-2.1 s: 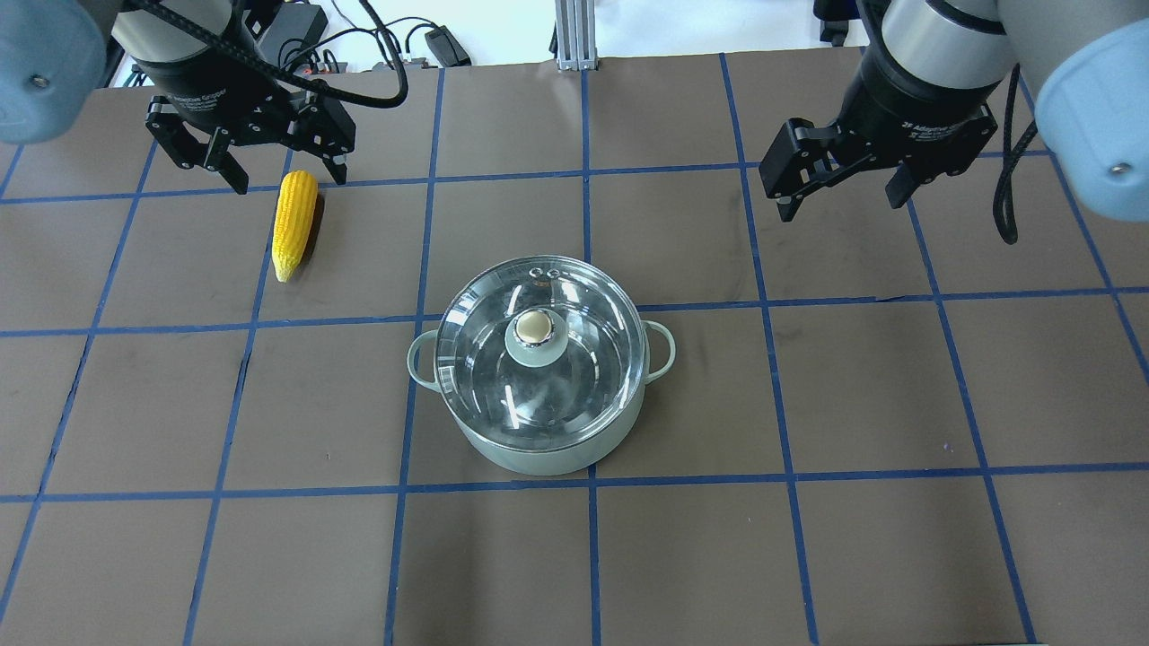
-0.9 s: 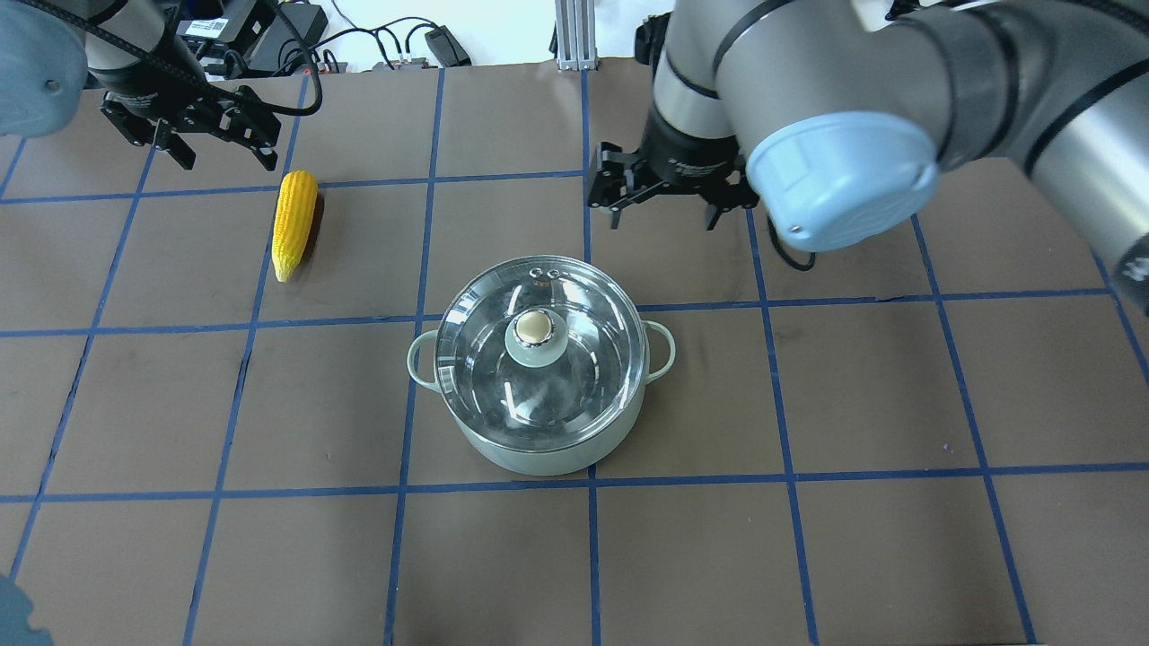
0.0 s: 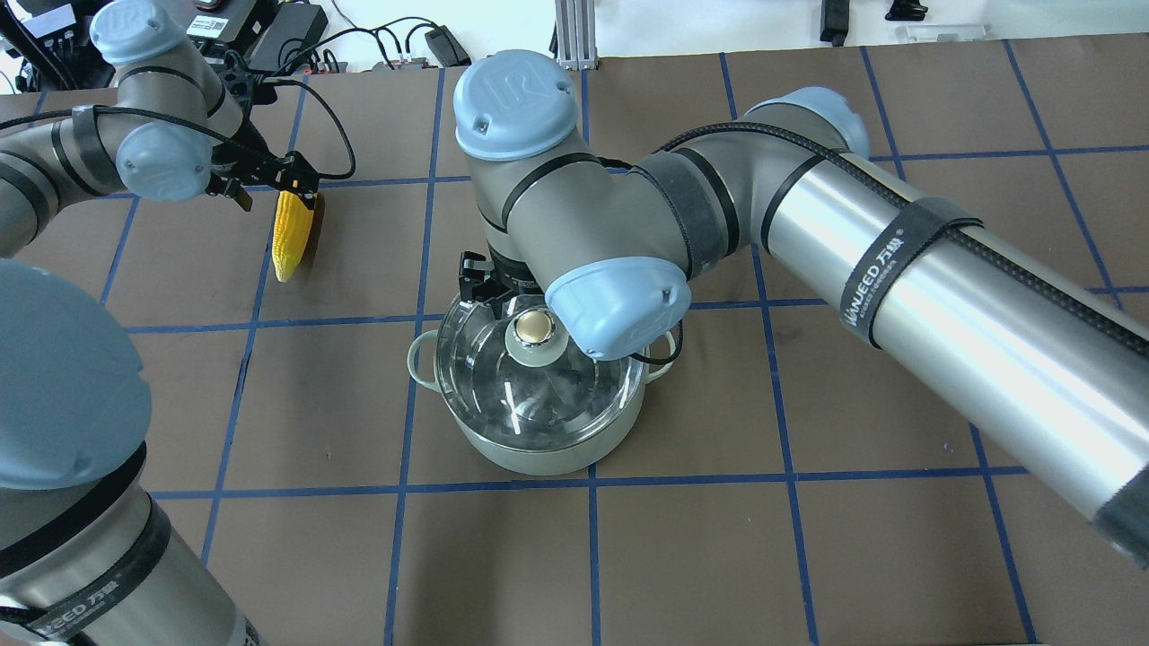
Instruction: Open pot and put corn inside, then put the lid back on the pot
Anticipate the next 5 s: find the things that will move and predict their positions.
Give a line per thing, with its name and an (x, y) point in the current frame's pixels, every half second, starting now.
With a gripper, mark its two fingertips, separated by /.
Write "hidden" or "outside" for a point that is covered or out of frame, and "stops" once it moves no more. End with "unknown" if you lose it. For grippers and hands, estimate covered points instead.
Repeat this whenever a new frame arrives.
yellow corn cob: (294, 224) (294, 224) (294, 220) (290, 179) (294, 141) (430, 164) (502, 265) (520, 298) (541, 321) (548, 361) (553, 362)
glass pot lid: (542, 352) (542, 352) (543, 346) (625, 281) (711, 217) (851, 181) (892, 175) stops
robot's left gripper: (252, 206)/(310, 204) (272, 228)/(324, 227) (289, 232)/(315, 232) (263, 202)/(289, 201) (313, 166)/(318, 165) (451, 194)/(456, 193) (511, 288)/(515, 287) (533, 326)/(538, 325) (545, 336)/(552, 335) (514, 336)/(576, 327) (491, 317)/(564, 304)
robot's right gripper: (498, 314)/(577, 318) (500, 329)/(576, 332) (512, 329)/(553, 331) (529, 273)/(572, 276) (688, 196)/(734, 193) (833, 162)/(877, 154) (875, 157)/(918, 148) stops

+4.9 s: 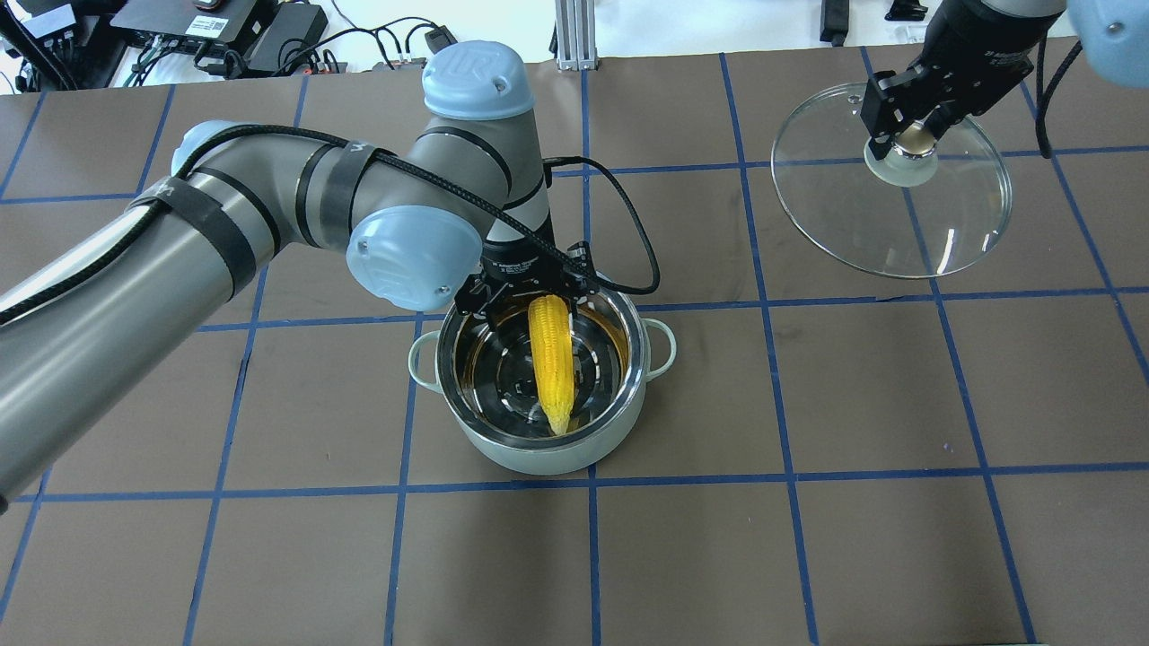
glass pot lid: (892, 179) (900, 174) (906, 178) (883, 192) (765, 229) (647, 266) (564, 298) (550, 319) (539, 335) stops
robot's left gripper: (498, 326)/(572, 314) (414, 256)/(487, 244) (293, 201)/(372, 199) (214, 119)/(303, 120) (229, 122)/(318, 120) (246, 134)/(332, 130) stops
robot's right gripper: (874, 160)/(917, 151) (879, 156)/(923, 148) (888, 158)/(934, 149) (868, 169)/(914, 162) (760, 186)/(807, 185) (626, 210)/(673, 211) (530, 274)/(574, 278) (512, 298)/(554, 304) (513, 307)/(555, 312) (510, 316)/(552, 321) (514, 322)/(556, 327)

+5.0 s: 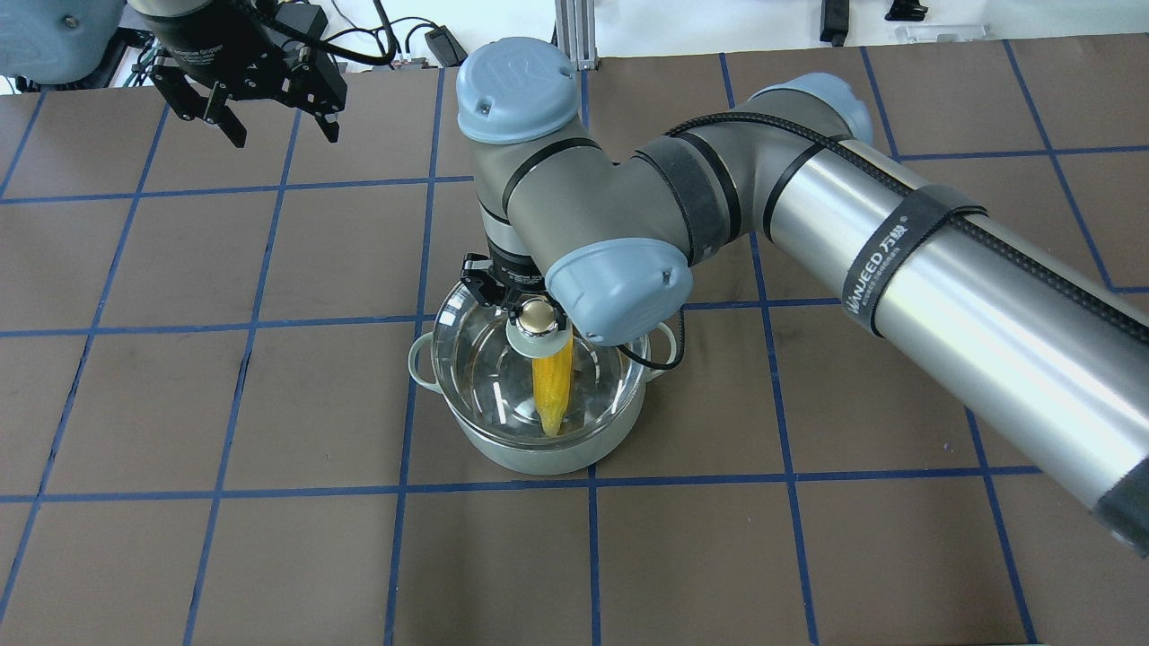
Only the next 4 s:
robot's right gripper: (514, 322)/(556, 327) (516, 327)/(557, 332) (520, 329)/(561, 333) (501, 320)/(580, 327) (609, 230)/(695, 225) (773, 182)/(870, 165) (794, 163)/(893, 145) (799, 164)/(898, 145) (817, 163)/(918, 141)

